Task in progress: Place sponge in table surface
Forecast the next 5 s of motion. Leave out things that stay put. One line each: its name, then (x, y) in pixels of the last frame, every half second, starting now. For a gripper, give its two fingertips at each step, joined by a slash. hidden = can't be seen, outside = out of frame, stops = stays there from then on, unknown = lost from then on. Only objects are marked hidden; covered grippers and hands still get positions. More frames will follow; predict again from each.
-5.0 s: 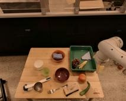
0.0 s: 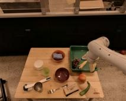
robot's right gripper: (91, 72)/(83, 59) (87, 71)/(79, 59) (85, 70)/(77, 58) (84, 68)/(75, 57) (80, 67)/(72, 56) (78, 65)/(69, 55) (77, 63)/(68, 54) (74, 62)/(65, 53) (71, 61)/(63, 52) (70, 61)/(62, 52) (69, 61)/(60, 52)

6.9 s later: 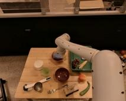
robot's right gripper: (64, 61)/(55, 55) (64, 62)/(55, 56) (63, 62)/(54, 55) (61, 62)/(55, 53) (60, 63)/(56, 53) (60, 62)/(57, 51) (59, 61)/(56, 50) (58, 60)/(56, 51) (58, 60)/(56, 52) stops

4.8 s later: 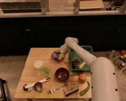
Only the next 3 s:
blue sponge: (57, 56) (57, 56) (57, 56) (57, 56) (56, 55) (56, 53) (56, 52)
robot's right gripper: (58, 61)/(56, 53) (59, 61)/(56, 53) (58, 60)/(57, 55) (58, 58)/(57, 57) (58, 56)/(57, 56) (58, 55)/(57, 54) (57, 53)/(57, 52)

